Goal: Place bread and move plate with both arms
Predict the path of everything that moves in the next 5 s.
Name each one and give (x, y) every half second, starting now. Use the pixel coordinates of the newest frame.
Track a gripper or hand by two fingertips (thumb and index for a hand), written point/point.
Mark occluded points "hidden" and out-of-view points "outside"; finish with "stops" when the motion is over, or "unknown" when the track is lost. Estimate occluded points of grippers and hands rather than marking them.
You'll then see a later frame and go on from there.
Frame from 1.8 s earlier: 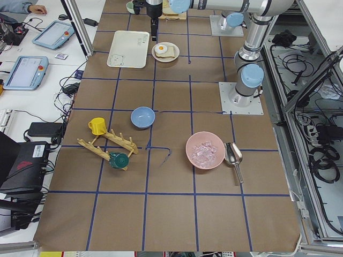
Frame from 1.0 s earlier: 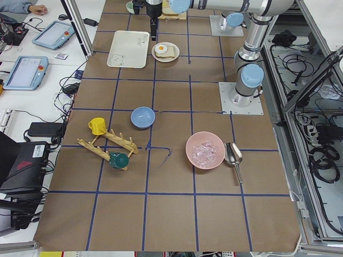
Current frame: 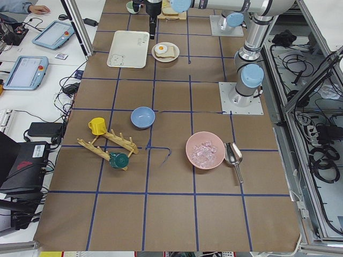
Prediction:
robot's right gripper: outside outside outside outside outside outside (165, 9)/(167, 3) (164, 15)/(166, 10) (164, 16)/(166, 11) stops

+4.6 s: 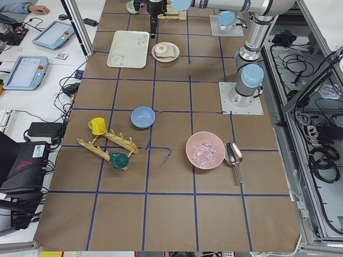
plain bread slice: (169, 11) (169, 10) (168, 9) (167, 13) (167, 21) (166, 29) (166, 36) (167, 43) (166, 45) (166, 47) (165, 49)
robot's right gripper: (165, 16)/(167, 12) (166, 14)/(166, 13) (168, 10)/(168, 10) outside (162, 4)/(162, 3) (159, 24)/(160, 24) (160, 35)/(161, 35) (160, 40)/(161, 40) (160, 43)/(161, 42) (160, 47)/(162, 45) (158, 42)/(161, 38)

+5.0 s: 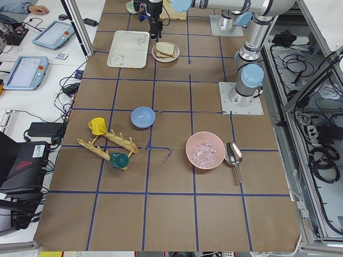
plain bread slice: (165, 49) (165, 49) (165, 49) (165, 49) (165, 49) (165, 49) (165, 49) (164, 48) (161, 46) (158, 43) (147, 41)
round cream plate: (166, 52) (166, 52) (166, 52) (166, 52) (166, 52) (166, 52) (166, 52) (165, 51) (161, 48) (158, 45) (147, 44)
bread slice with fried egg: (165, 51) (165, 51) (165, 51) (165, 51) (165, 51) (165, 51) (165, 51) (163, 50) (160, 48) (157, 45) (146, 43)
human hand: (46, 10)/(49, 12) (46, 10)/(49, 12) (46, 10)/(49, 12) (46, 10)/(49, 12) (46, 10)/(50, 12) (46, 9)/(50, 11) (45, 9)/(48, 12) (43, 10)/(46, 13) (41, 10)/(43, 13) (39, 10)/(40, 13) (39, 10)/(39, 13)
robot's left gripper: (153, 39)/(153, 28) (153, 39)/(153, 28) (155, 41)/(155, 30) (161, 53)/(159, 42) (166, 62)/(164, 52) (168, 66)/(166, 56) (169, 67)/(167, 59) (169, 62)/(168, 61) (167, 60)/(167, 60) (163, 56)/(163, 55) (151, 49)/(151, 49)
robot's right gripper: (158, 42)/(161, 38) (152, 16)/(157, 9) (153, 0)/outside outside stops

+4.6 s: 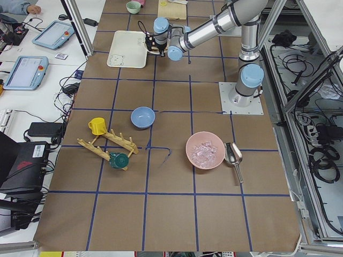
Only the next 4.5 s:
plain bread slice: (157, 42) (145, 41) (133, 40) (126, 41) stops
round cream plate: (158, 45) (145, 44) (133, 42) (126, 44) stops
bread slice with fried egg: (156, 44) (144, 43) (132, 42) (125, 43) stops
human hand: (39, 10)/(40, 13) (39, 10)/(39, 13) (39, 10)/(39, 13) (40, 9)/(42, 12) (43, 8)/(46, 11) (45, 7)/(48, 11) (53, 7)/(56, 11) (58, 7)/(61, 11) stops
robot's left gripper: (162, 55)/(162, 54) (148, 49)/(148, 48) (133, 50)/(133, 49) (129, 56)/(129, 55) (128, 56)/(128, 54) (128, 59)/(127, 49) (133, 51)/(134, 42) (143, 43)/(145, 34) (150, 42)/(152, 32) (152, 40)/(154, 29)

